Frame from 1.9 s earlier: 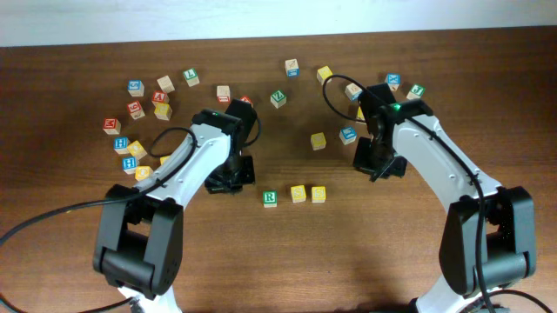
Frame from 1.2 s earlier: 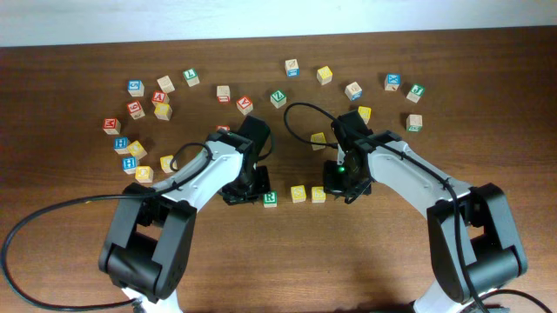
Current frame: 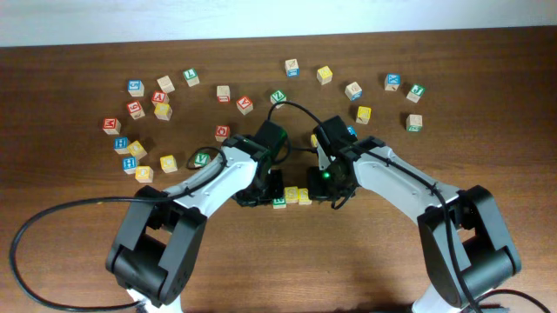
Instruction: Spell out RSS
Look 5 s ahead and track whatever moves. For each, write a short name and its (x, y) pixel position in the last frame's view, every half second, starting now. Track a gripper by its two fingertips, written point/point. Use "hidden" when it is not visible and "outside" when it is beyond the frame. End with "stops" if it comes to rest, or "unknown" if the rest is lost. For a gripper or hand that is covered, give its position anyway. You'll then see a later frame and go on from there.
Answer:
robot's left gripper: (267, 200)/(267, 200) (288, 169)/(288, 169) (292, 185)/(292, 185) (261, 176)/(261, 176) (263, 211)/(263, 211) (268, 204)/(268, 204) (269, 200)/(269, 200) (268, 203)/(268, 203) (266, 203)/(266, 203) (258, 204)/(259, 203) (265, 180)/(265, 180)
robot's right gripper: (313, 195)/(313, 195) (357, 185)/(358, 185) (362, 185)/(363, 185) (339, 182)/(339, 182) (321, 190)/(322, 190) (315, 193)/(315, 193) (314, 196)/(314, 196) (312, 196)/(312, 196) (310, 199)/(311, 199) (314, 198)/(317, 198) (336, 185)/(342, 186)

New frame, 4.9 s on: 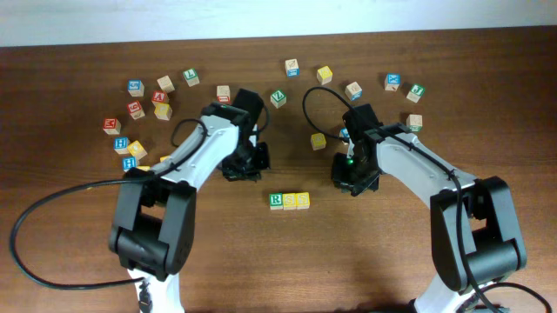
robot's left gripper: (257, 178)/(257, 178) (280, 188)/(280, 188) (278, 191)/(278, 191) (250, 175)/(250, 175) (257, 205)/(257, 205) (265, 202)/(265, 202) (266, 202)/(266, 202) (260, 202)/(265, 200) (259, 204)/(264, 203) stops
robot's right gripper: (336, 185)/(342, 186) (337, 186)/(342, 187) (337, 186)/(342, 187) (337, 186)/(342, 187) (319, 196)/(324, 196) (310, 197)/(315, 198) (310, 198)/(313, 198) (311, 199)/(319, 201) (315, 202)/(323, 203) (312, 203)/(312, 203) (308, 198)/(309, 198)

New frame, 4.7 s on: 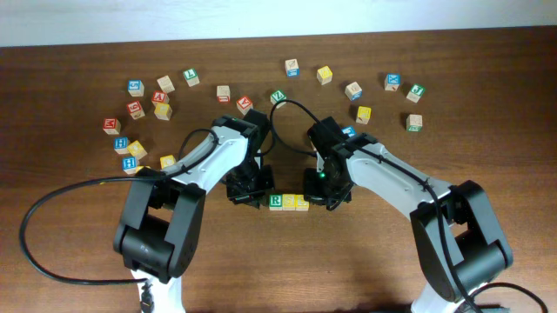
robot's left gripper: (260, 207)/(262, 206) (261, 207)/(263, 207) (260, 206)/(263, 206) (258, 207)/(262, 206) (225, 185)/(238, 182) (181, 227)/(229, 219) (175, 228)/(222, 219) stops
robot's right gripper: (311, 201)/(311, 201) (307, 196)/(308, 196) (307, 197)/(313, 198) (312, 198)/(323, 199) (353, 197)/(383, 201) (396, 253)/(442, 256) (396, 253)/(442, 257) (398, 217)/(443, 217) (379, 191)/(421, 184) (386, 190)/(430, 186) (385, 190)/(430, 185)

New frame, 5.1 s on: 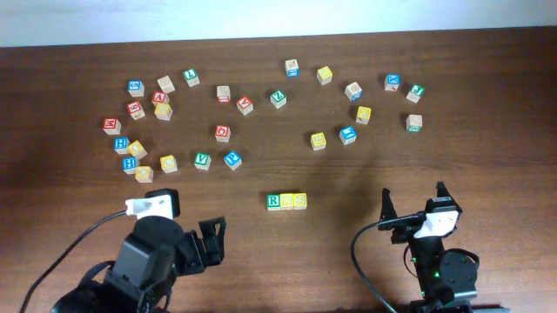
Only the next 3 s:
robot's left gripper: (170, 231)/(219, 222) (154, 208)/(202, 215) (141, 199)/(188, 198) (132, 202)/(180, 197) stops

